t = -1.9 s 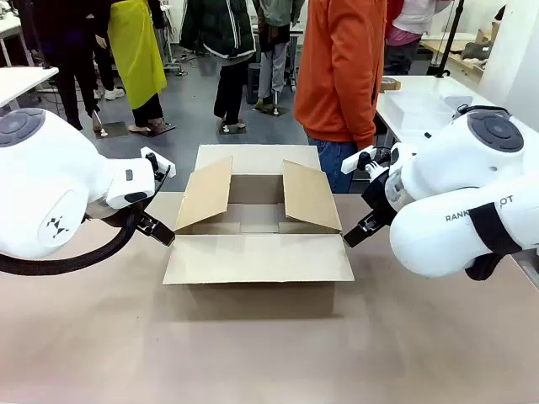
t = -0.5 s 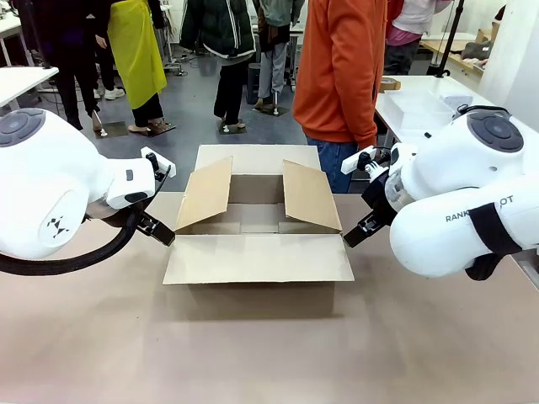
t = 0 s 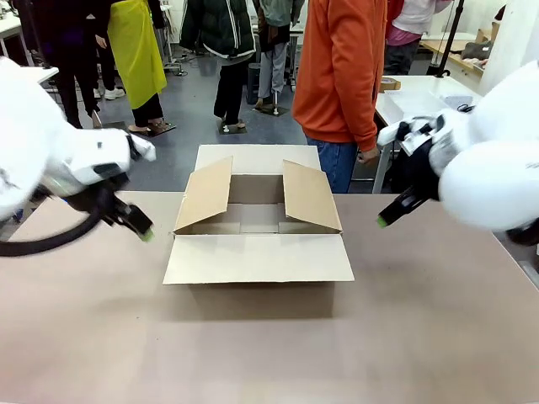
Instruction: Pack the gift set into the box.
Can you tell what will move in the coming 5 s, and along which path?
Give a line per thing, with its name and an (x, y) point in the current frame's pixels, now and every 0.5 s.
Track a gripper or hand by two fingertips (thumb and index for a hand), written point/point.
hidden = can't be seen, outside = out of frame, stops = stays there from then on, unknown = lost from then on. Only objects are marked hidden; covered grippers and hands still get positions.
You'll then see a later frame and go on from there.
small white box: (456, 101) (456, 101) (456, 101) (456, 101) (442, 96) (423, 89) hidden hidden hidden hidden hidden
black and white pen: hidden (435, 141) (435, 141) (435, 141) (435, 141) (435, 141) hidden hidden hidden hidden (447, 83)
hand on the left: (371, 160)/(361, 162) (371, 161)/(361, 163) (367, 161)/(356, 163) (353, 165)/(342, 166) (356, 164)/(345, 166) (365, 163)/(354, 164) (368, 160)/(357, 163) outside outside outside outside
hand on the right: outside outside (425, 79)/(438, 77) (451, 99)/(467, 92) (443, 98)/(460, 89) (425, 91)/(442, 79) outside outside (446, 89)/(460, 84) (449, 92)/(462, 90) (440, 83)/(446, 79)
robot's left gripper: (146, 235)/(113, 220) outside outside outside outside (83, 164)/(65, 192) (157, 210)/(127, 223) (170, 198)/(137, 210) (225, 171)/(185, 176) (242, 179)/(204, 183) (235, 187)/(198, 187)
robot's right gripper: (414, 200)/(385, 218) (518, 180)/(496, 166) outside outside outside (459, 149)/(438, 124) (350, 188)/(316, 176) (339, 196)/(304, 196) (343, 188)/(303, 192) stops

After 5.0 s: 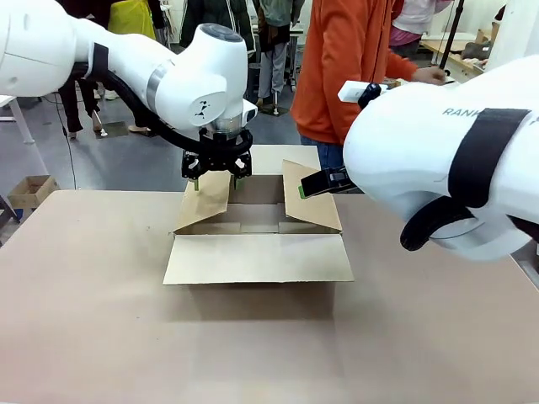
hand on the left: outside outside outside outside outside outside outside outside (365, 166)/(355, 171) (382, 156)/(376, 163) outside
hand on the right: (440, 83)/(446, 79) outside outside outside (427, 75)/(442, 68) (413, 85)/(425, 81) outside outside outside outside (422, 130)/(434, 132)
robot's left gripper: (235, 187)/(198, 187) (231, 194)/(194, 192) (224, 184)/(185, 179) (203, 169)/(162, 166) (168, 165)/(127, 171) (150, 183)/(113, 195) stops
robot's right gripper: (343, 187)/(303, 192) (343, 187)/(303, 192) (343, 187)/(303, 192) (343, 187)/(303, 192) (343, 187)/(303, 192) (343, 187)/(303, 192) (343, 187)/(303, 192) (336, 178)/(298, 182) (329, 178)/(293, 183) (311, 181)/(276, 189) (313, 185)/(279, 197)

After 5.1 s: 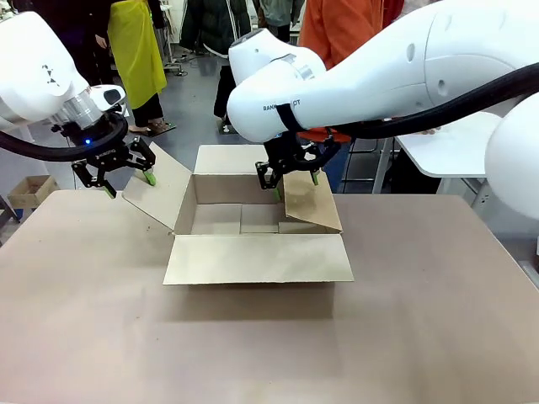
white plastic basket: hidden hidden hidden hidden (362, 109) (343, 105) (291, 114) (273, 141) (263, 173) (254, 204) (252, 210)
gray pencil case: hidden hidden hidden hidden (353, 98) (331, 92) (283, 100) (265, 128) (256, 162) (247, 196) (245, 203)
small white box: hidden hidden hidden hidden (390, 100) (375, 98) (335, 113) (319, 142) (310, 174) (301, 206) (299, 213)
hand on the left: outside outside outside outside (329, 82)/(340, 104) (300, 75)/(306, 98) (244, 84)/(236, 98) (223, 107)/(214, 119) (210, 134)/(204, 144) (196, 160)/(193, 170) outside
hand on the right: (422, 130)/(434, 132) outside outside outside (385, 81)/(398, 90) (382, 81)/(390, 91) (349, 93)/(354, 110) (337, 113)/(341, 129) (330, 136)/(333, 148) (323, 159)/(326, 168) outside
robot's left gripper: (151, 183)/(115, 195) (151, 183)/(115, 195) (152, 183)/(115, 195) (152, 183)/(115, 195) (152, 183)/(115, 195) (152, 183)/(115, 195) (152, 183)/(115, 195) (152, 183)/(115, 195) (152, 183)/(115, 195) (152, 181)/(116, 194) (54, 86)/(49, 132)
robot's right gripper: (318, 184)/(284, 196) (338, 165)/(302, 176) (384, 160)/(345, 167) (399, 181)/(363, 175) (398, 188)/(364, 180) (399, 185)/(364, 178) (399, 185)/(364, 178) (399, 185)/(364, 178) (399, 185)/(364, 178) (398, 184)/(364, 177) (433, 146)/(420, 118)

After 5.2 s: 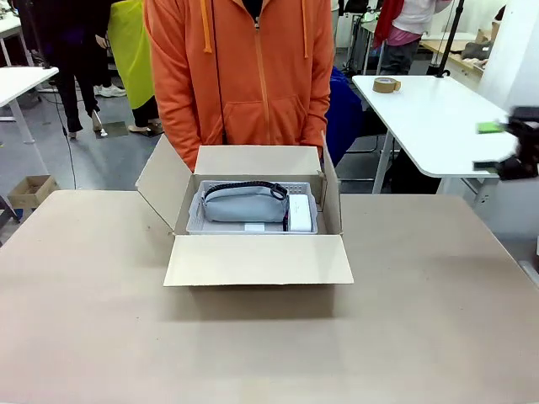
cardboard box: (259, 232) (259, 232) (259, 232) (259, 235) (260, 239) (262, 242) (264, 245) (263, 247) (261, 247) stops
hand on the left: outside outside (195, 173)/(190, 185) (192, 175)/(199, 193) (198, 178)/(205, 200) (211, 181)/(204, 203) (224, 185)/(203, 205) (229, 186)/(202, 207) stops
hand on the right: outside (324, 178)/(328, 186) (320, 175)/(328, 185) (316, 170)/(320, 186) (316, 181)/(321, 199) (313, 202)/(324, 219) (310, 222)/(327, 239) (305, 220)/(325, 237) (298, 203)/(318, 221) (293, 189)/(313, 208) (293, 189)/(314, 208)
robot's left gripper: outside/(0, 145) outside outside outside outside outside outside outside (5, 99)/(29, 151) (141, 173)/(149, 210) (141, 171)/(148, 207)
robot's right gripper: (474, 168)/(479, 132) (479, 175)/(489, 137) (482, 173)/(491, 135) (482, 173)/(491, 135) (482, 173)/(491, 135) (482, 173)/(491, 135) (482, 173)/(491, 135) (482, 173)/(491, 135) (443, 168)/(453, 133) (344, 179)/(356, 155) (342, 174)/(354, 151)

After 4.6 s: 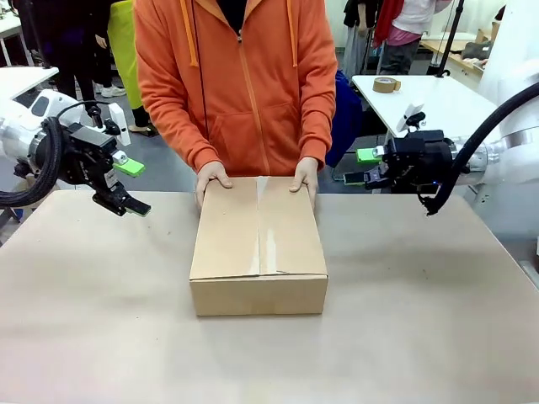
hand on the left: (230, 186)/(201, 208) (230, 186)/(201, 208) (231, 186)/(201, 208) (231, 186)/(201, 208) (231, 186)/(201, 208) (231, 186)/(202, 208) (231, 186)/(202, 208) (231, 186)/(202, 208) (230, 186)/(202, 208) (233, 183)/(214, 199) outside
hand on the right: (293, 189)/(313, 208) (293, 189)/(314, 208) (293, 189)/(314, 208) (293, 189)/(314, 208) (293, 189)/(314, 208) (293, 189)/(314, 208) (294, 189)/(314, 208) (294, 189)/(314, 208) (293, 189)/(314, 208) (298, 183)/(312, 197) (318, 156)/(327, 162)
robot's left gripper: (139, 172)/(147, 209) (148, 180)/(154, 210) (211, 218)/(208, 206) (218, 206)/(212, 190) (251, 160)/(249, 135) (226, 219)/(233, 191) (224, 227)/(229, 201) stops
robot's right gripper: (346, 179)/(357, 155) (337, 172)/(346, 153) (291, 160)/(292, 174) (290, 161)/(291, 176) (289, 173)/(293, 191) (283, 188)/(289, 208) (280, 205)/(288, 226) (284, 203)/(291, 223) stops

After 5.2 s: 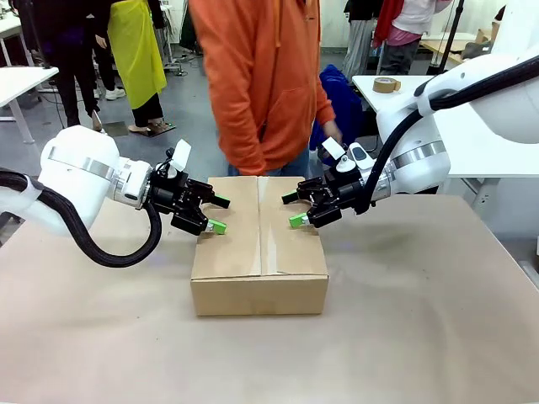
brown tape roll: (386, 85) (387, 84) (379, 85) (318, 105) (287, 117) (278, 123) (270, 132) (265, 145) (264, 150) stops
hand on the left: outside (293, 170)/(281, 170) (313, 146)/(301, 148) (286, 116)/(280, 121) (275, 131)/(271, 138) (274, 176)/(270, 185) (273, 225)/(267, 234) (272, 278)/(264, 286) (283, 297)/(265, 302) (289, 264)/(269, 283) (285, 211)/(274, 257)
hand on the right: (329, 140)/(339, 144) (374, 77)/(387, 76) (377, 76)/(390, 83) (315, 88)/(325, 98) (285, 99)/(293, 112) (276, 111)/(284, 125) (269, 125)/(278, 138) (264, 141)/(275, 152) (262, 149)/(274, 158) (262, 152)/(274, 161) (259, 157)/(272, 165)

